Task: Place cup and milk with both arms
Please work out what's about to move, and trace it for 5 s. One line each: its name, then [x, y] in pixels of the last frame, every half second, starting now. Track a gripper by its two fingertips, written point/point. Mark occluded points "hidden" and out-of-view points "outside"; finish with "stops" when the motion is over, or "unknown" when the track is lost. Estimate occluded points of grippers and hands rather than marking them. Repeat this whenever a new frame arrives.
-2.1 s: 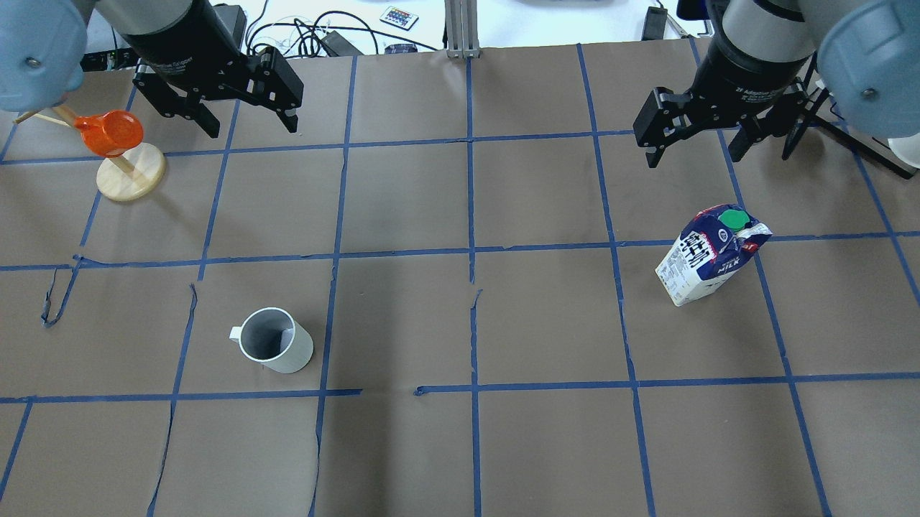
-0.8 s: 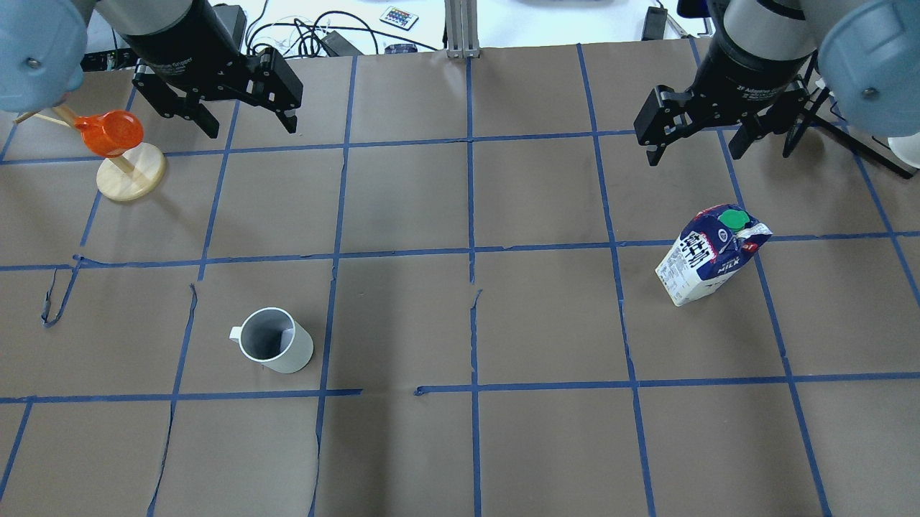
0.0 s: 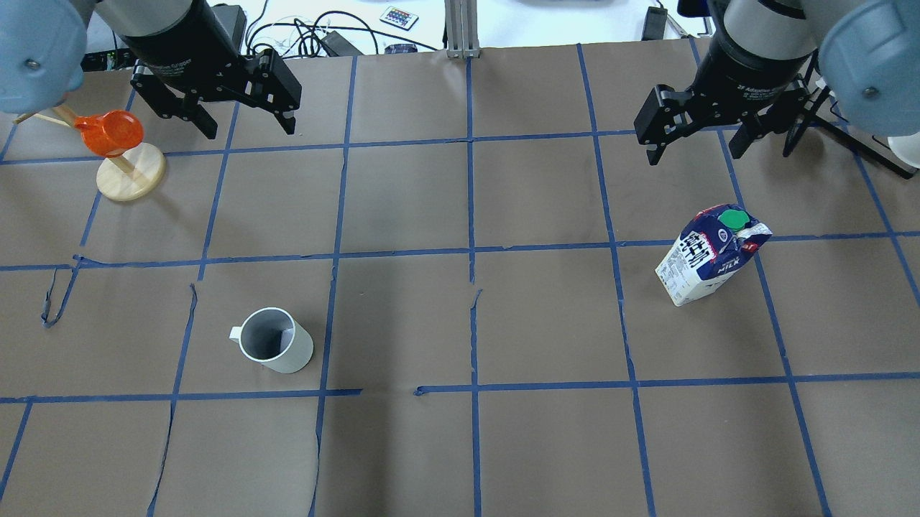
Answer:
blue and white milk carton: [710, 254] [710, 254] [710, 254] [710, 254] [710, 254] [710, 254] [710, 254] [710, 254] [710, 254] [710, 254] [706, 233]
robot's left gripper: [217, 133]/[289, 128] [216, 134]/[288, 129] [216, 134]/[288, 129] [213, 140]/[285, 135] [195, 192]/[267, 188] [172, 246]/[242, 231] [186, 291]/[249, 261] [217, 345]/[271, 310] [226, 369]/[275, 333] [238, 373]/[269, 350] [251, 357]/[255, 354]
robot's right gripper: [654, 158]/[729, 153] [655, 159]/[731, 154] [662, 165]/[737, 159] [698, 188]/[770, 178] [735, 204]/[799, 185] [729, 226]/[786, 202] [714, 238]/[767, 216] [695, 245]/[745, 226] [700, 244]/[744, 227] [707, 241]/[736, 230] [716, 224]/[736, 216]

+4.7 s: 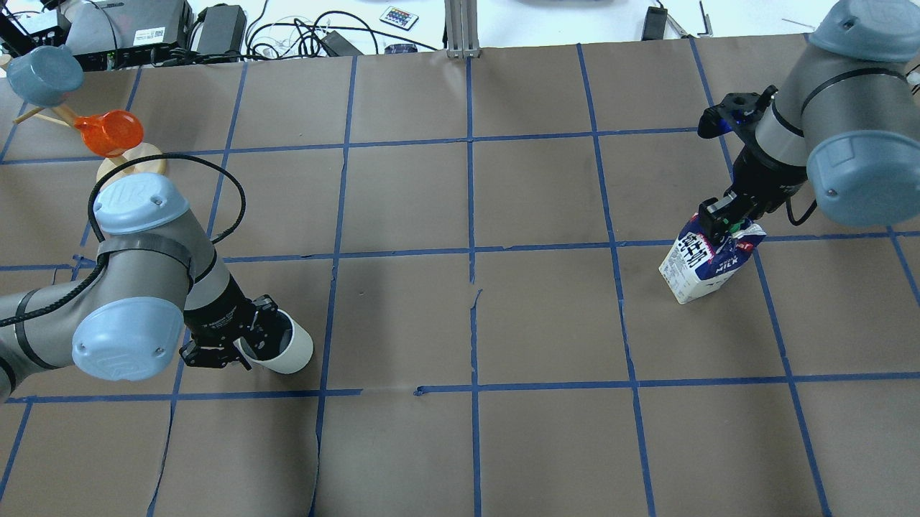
white mug: [275, 340] [270, 321] [266, 300] [318, 274] [385, 266] [451, 273] [477, 280] [480, 288] stops
blue and white milk carton: [710, 253] [704, 224] [699, 195] [702, 183] [708, 178] [712, 176] [701, 178] [681, 182] [625, 199] [571, 231] [557, 247]
robot's left gripper: [245, 366]/[262, 354] [250, 351]/[254, 349] [240, 309]/[243, 307] [277, 277]/[279, 275] [379, 279]/[380, 277] [455, 288]/[456, 286] [469, 295]/[470, 293] [464, 304]/[480, 276] [406, 226]/[442, 176] [275, 171]/[336, 128] [193, 179]/[273, 163]
robot's right gripper: [710, 239]/[733, 231] [719, 211]/[740, 204] [702, 172]/[724, 169] [702, 160]/[725, 158] [713, 150]/[736, 148] [715, 149]/[738, 147] [714, 151]/[737, 149] [685, 155]/[708, 154] [622, 171]/[646, 172] [565, 204]/[588, 205] [539, 235]/[561, 234]

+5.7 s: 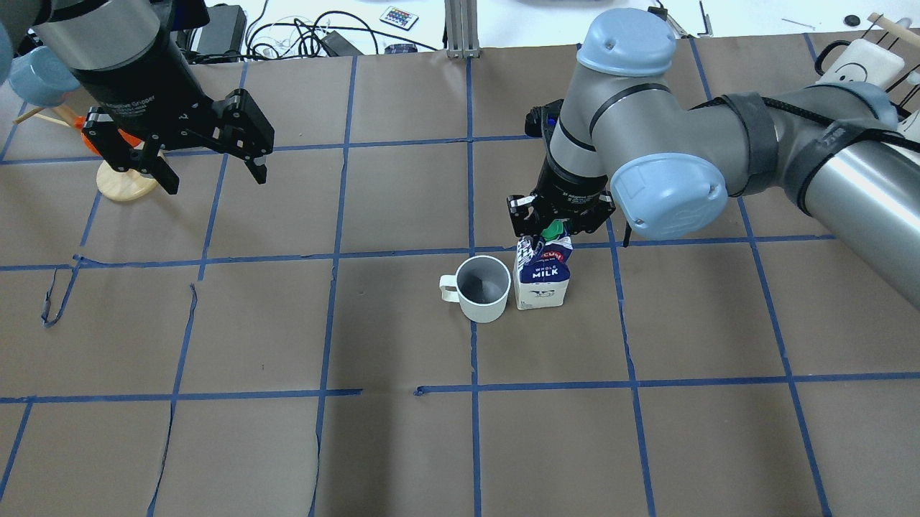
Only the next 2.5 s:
robot's left gripper: [180, 187]/[260, 177] [189, 160]/[267, 149] stops
robot's right gripper: [535, 244]/[556, 243] [533, 242]/[554, 241] [524, 235]/[565, 233] [543, 187]/[607, 183] [610, 163]/[683, 161] [642, 158]/[719, 152]

